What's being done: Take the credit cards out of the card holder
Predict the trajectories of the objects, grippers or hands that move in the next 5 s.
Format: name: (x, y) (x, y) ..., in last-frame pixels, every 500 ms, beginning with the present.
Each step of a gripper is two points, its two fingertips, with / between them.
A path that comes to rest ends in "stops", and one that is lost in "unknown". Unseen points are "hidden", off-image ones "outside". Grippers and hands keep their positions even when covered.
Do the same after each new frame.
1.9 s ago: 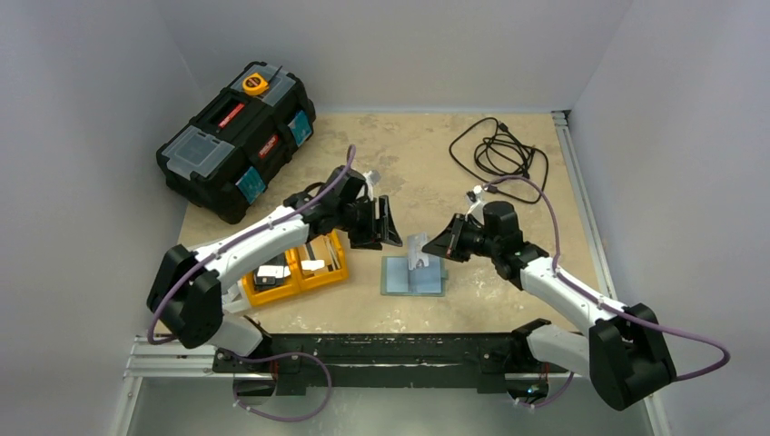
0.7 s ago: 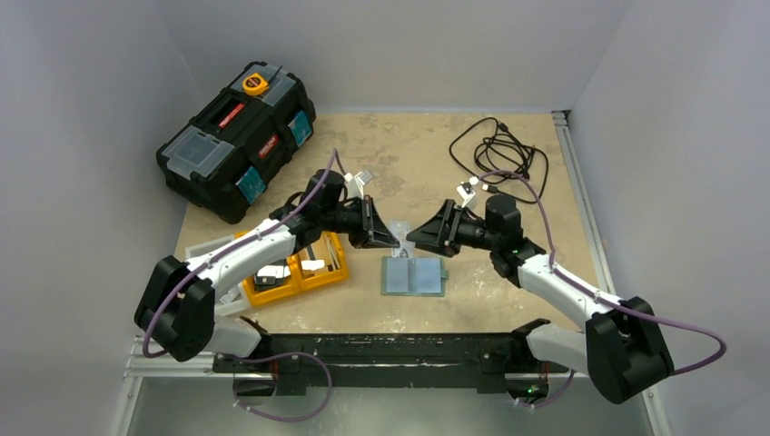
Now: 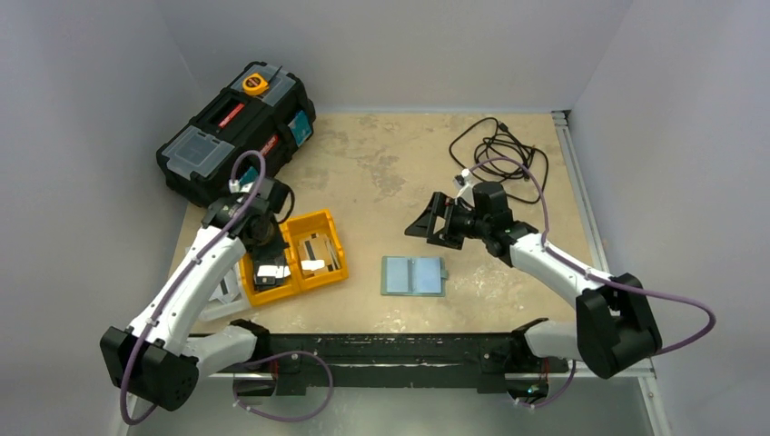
robot's left gripper: (274, 256)/(275, 256) (226, 266)/(227, 265) (213, 276)/(216, 274) (216, 268)/(242, 250) (307, 256)/(333, 247) (319, 255)/(344, 246) (322, 254)/(346, 245) (327, 256)/(351, 248) (358, 270)/(371, 266) (376, 278)/(384, 276) (384, 278)/(385, 278)
robot's right gripper: (406, 231)/(427, 240) (402, 234)/(424, 240) (401, 240)/(422, 244) (400, 245)/(424, 248) (392, 261)/(419, 261) (385, 269)/(409, 267) (389, 275)/(412, 273) (395, 276)/(401, 276) stops

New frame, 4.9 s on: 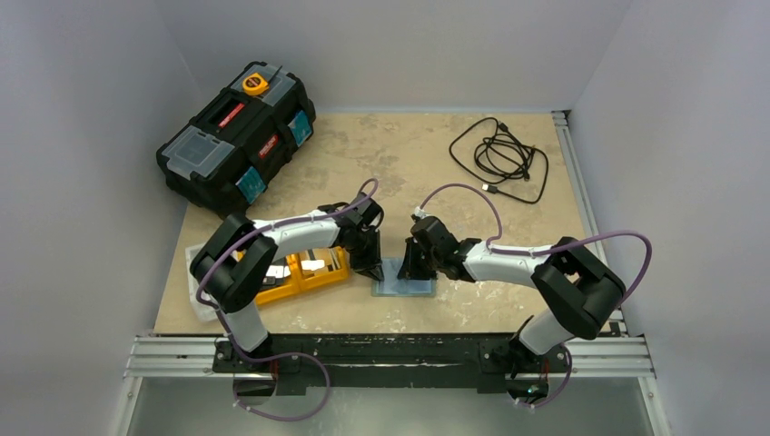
green and blue card holder: (403, 277) (406, 278) (404, 277) (409, 273) (431, 274) (442, 271) (442, 272) (420, 272) stops
black credit card: hidden (390, 278) (389, 277) (394, 274) (417, 273) (427, 271) (428, 272) (405, 272) stops
robot's left gripper: (382, 278)/(384, 278) (391, 275)/(392, 275) (391, 275)/(392, 275) (411, 267)/(412, 267) (422, 272)/(423, 272) (436, 267)/(437, 267) (431, 270)/(432, 270) (432, 268)/(433, 268) (425, 271)/(437, 269) (429, 270)/(446, 268) (396, 252)/(408, 250)
robot's right gripper: (399, 276)/(401, 276) (399, 276)/(402, 276) (399, 264)/(416, 265) (418, 256)/(441, 258) (428, 258)/(452, 261) (456, 255)/(467, 258) (464, 262)/(472, 265) (441, 261)/(446, 262) (437, 262)/(447, 266) (447, 259)/(458, 263) (428, 259)/(439, 262)

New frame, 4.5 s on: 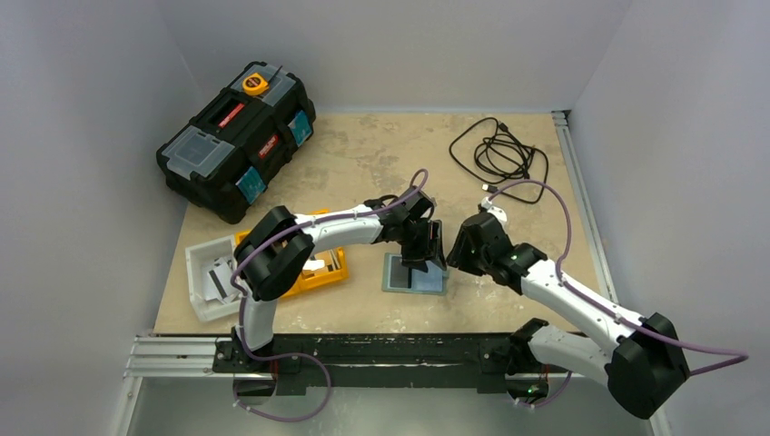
robot's left gripper: (429, 270)/(446, 268) (393, 253)/(401, 251) (389, 261)/(390, 260) (390, 267)/(391, 267) (391, 268)/(392, 268) (393, 269)/(394, 269) (392, 269)/(393, 269) (391, 269)/(392, 269) (393, 270)/(395, 269) (403, 268)/(404, 268) (400, 271)/(401, 271)
robot's right gripper: (447, 259)/(458, 262) (423, 260)/(433, 262) (402, 263)/(410, 264) (404, 269)/(415, 271) (407, 268)/(414, 270) (410, 270)/(412, 271) (415, 268)/(416, 269) stops

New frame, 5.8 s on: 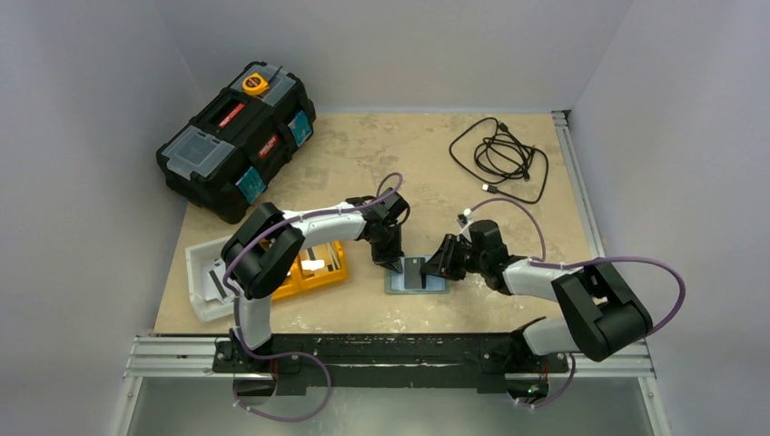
black credit card: (415, 273) (422, 273) (427, 272) (431, 271) (436, 264) (423, 249) (402, 238) (387, 236) (333, 236) (276, 256) (270, 270)
robot's left gripper: (399, 270)/(400, 270) (399, 270)/(400, 270) (399, 270)/(400, 270) (399, 270)/(400, 270) (396, 269)/(399, 268) (372, 238)/(395, 234) (375, 245)/(389, 240) (385, 236)/(386, 236) (332, 238)/(333, 238) (268, 258)/(269, 257) (259, 266)/(271, 263)
robot's right gripper: (421, 268)/(426, 270) (430, 269)/(431, 269) (425, 266)/(430, 268) (434, 266)/(436, 266) (444, 262)/(445, 262) (429, 243)/(430, 244) (403, 228)/(404, 229) (391, 228)/(393, 231) (390, 223)/(410, 233) (393, 229)/(416, 236) (393, 232)/(417, 237)

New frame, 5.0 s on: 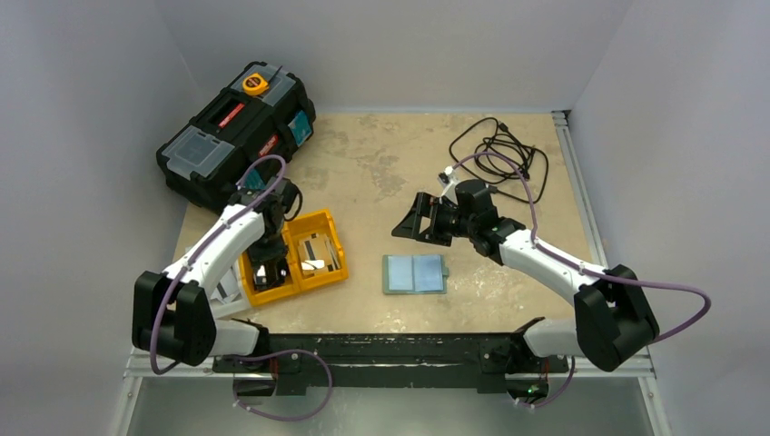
robot's left gripper: (258, 266)/(271, 262) (254, 263)/(292, 250) (331, 255)/(361, 251) (374, 272)/(395, 269) (381, 277)/(399, 274) (387, 279)/(402, 276) (393, 271)/(407, 268) (403, 266)/(421, 262) (412, 274)/(431, 266) (409, 272)/(433, 263) (407, 257)/(432, 253)
robot's right gripper: (393, 232)/(417, 237) (398, 234)/(423, 239) (414, 241)/(442, 246) (428, 256)/(454, 262) (441, 265)/(452, 268) (441, 269)/(449, 271) (436, 269)/(443, 271) (426, 272)/(432, 274) (430, 272)/(437, 273) (436, 270)/(444, 272) (437, 258)/(445, 261)

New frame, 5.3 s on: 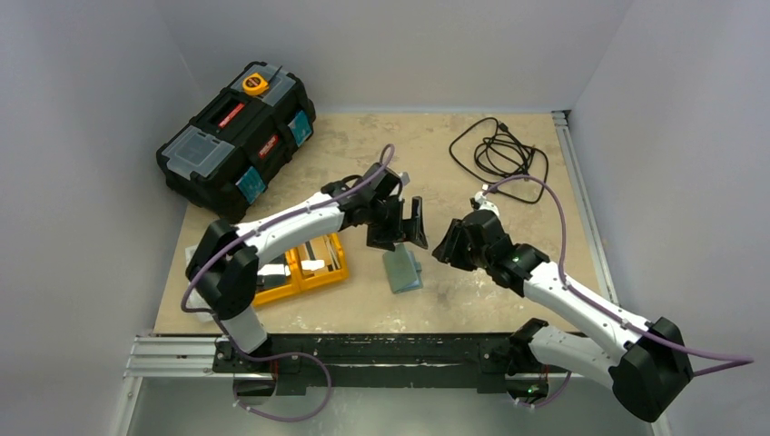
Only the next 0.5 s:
robot's left gripper: (395, 248)/(426, 245) (335, 213)/(371, 211)
robot's right gripper: (434, 252)/(445, 256) (420, 227)/(449, 235)

